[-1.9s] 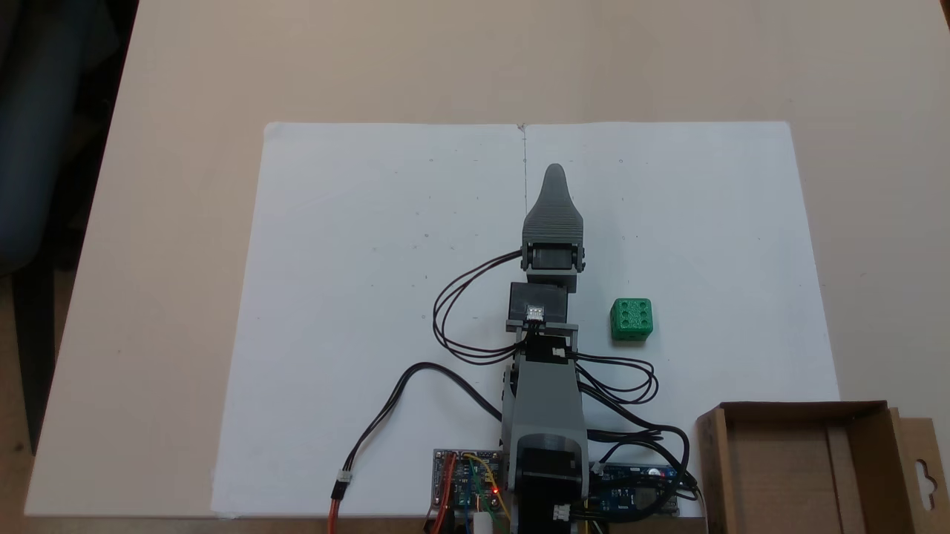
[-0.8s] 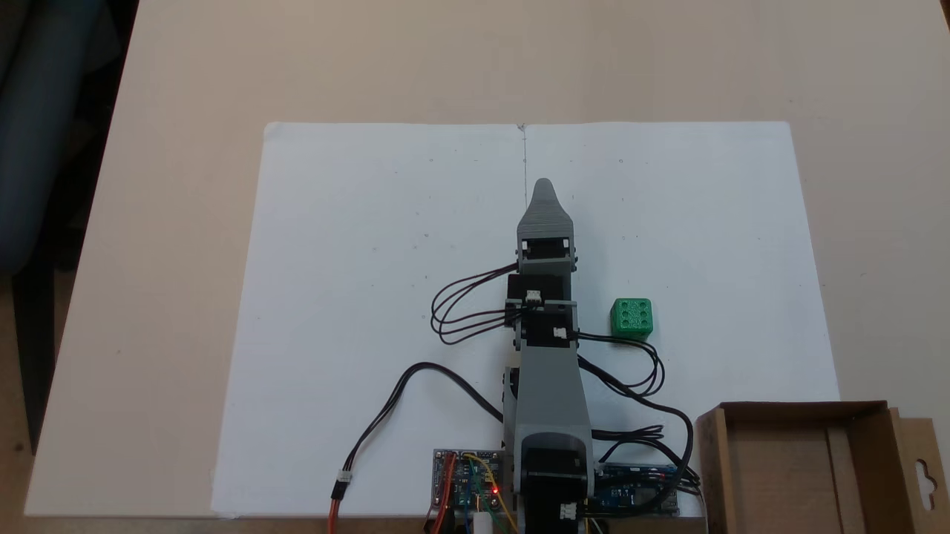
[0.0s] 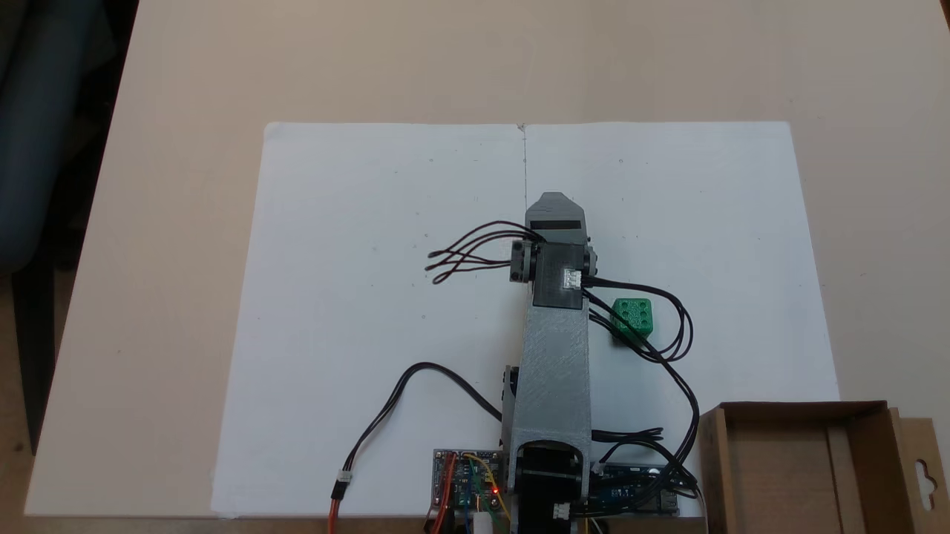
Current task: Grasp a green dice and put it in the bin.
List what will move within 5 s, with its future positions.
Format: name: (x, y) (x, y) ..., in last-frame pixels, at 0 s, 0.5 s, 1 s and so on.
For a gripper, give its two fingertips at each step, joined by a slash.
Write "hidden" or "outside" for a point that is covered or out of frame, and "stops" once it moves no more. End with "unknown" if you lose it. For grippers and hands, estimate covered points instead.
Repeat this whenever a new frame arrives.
gripper: (542, 168)/(543, 224) (592, 149)/(587, 207) (606, 176)/(602, 233) (640, 195)/(634, 253) (661, 234)/(657, 292) (674, 253)/(668, 310) (654, 256)/(651, 313) (653, 249)/(652, 306) (633, 258)/(634, 315) (631, 254)/(634, 309) (645, 244)/(648, 299)

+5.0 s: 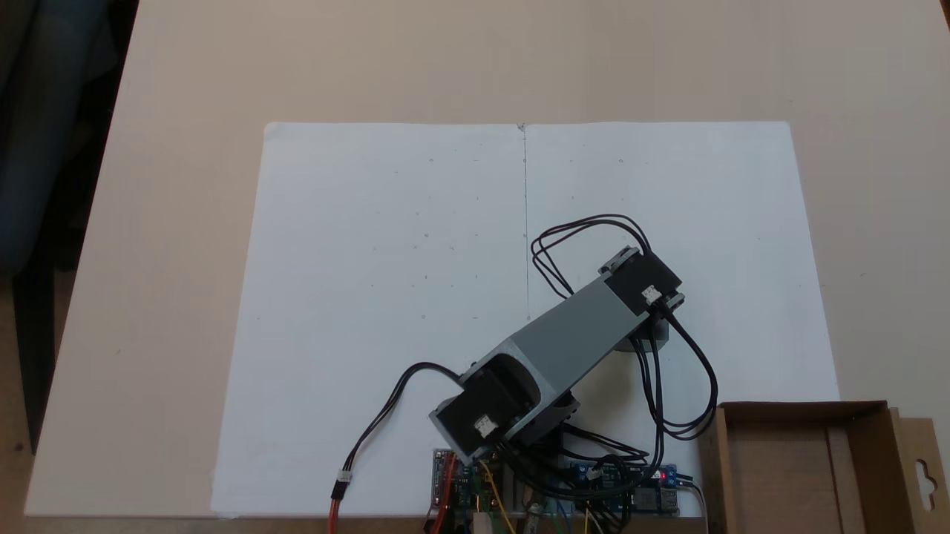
gripper: (645, 244)/(648, 299) (649, 250)/(651, 303) (653, 252)/(654, 305) (648, 257)/(649, 310) (649, 258)/(650, 310) (646, 265)/(646, 314) (647, 272)/(647, 313) (651, 288)/(651, 313) (669, 264)/(663, 289) (831, 236)/(807, 260) (888, 375)/(853, 387)

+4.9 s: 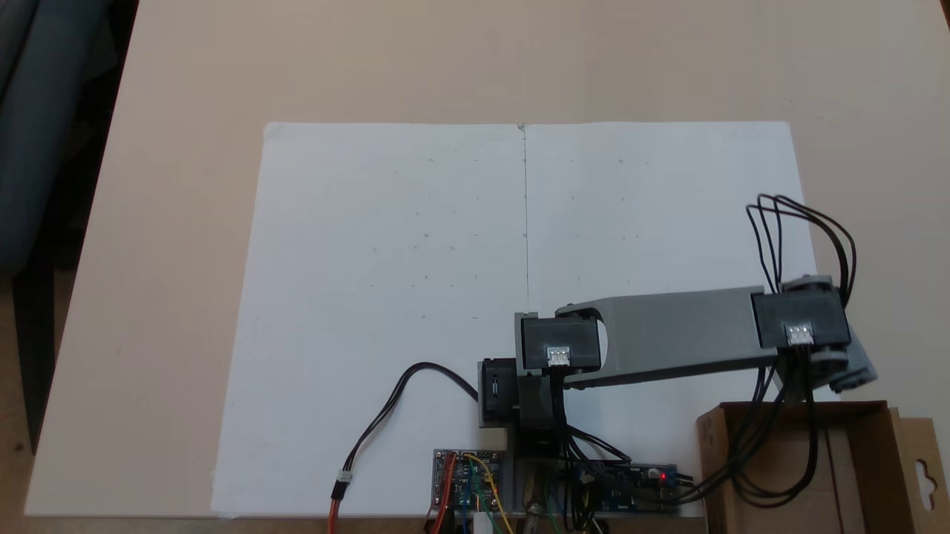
gripper: (883, 346)/(849, 361) (879, 443)/(843, 448) (925, 444)/(856, 453) (891, 183)/(835, 226) (683, 24)/(661, 85) (589, 46)/(581, 100) (584, 58)/(576, 103) (564, 95)/(559, 126) (556, 141)/(551, 157) (555, 171)/(551, 173) (542, 172)/(537, 173)

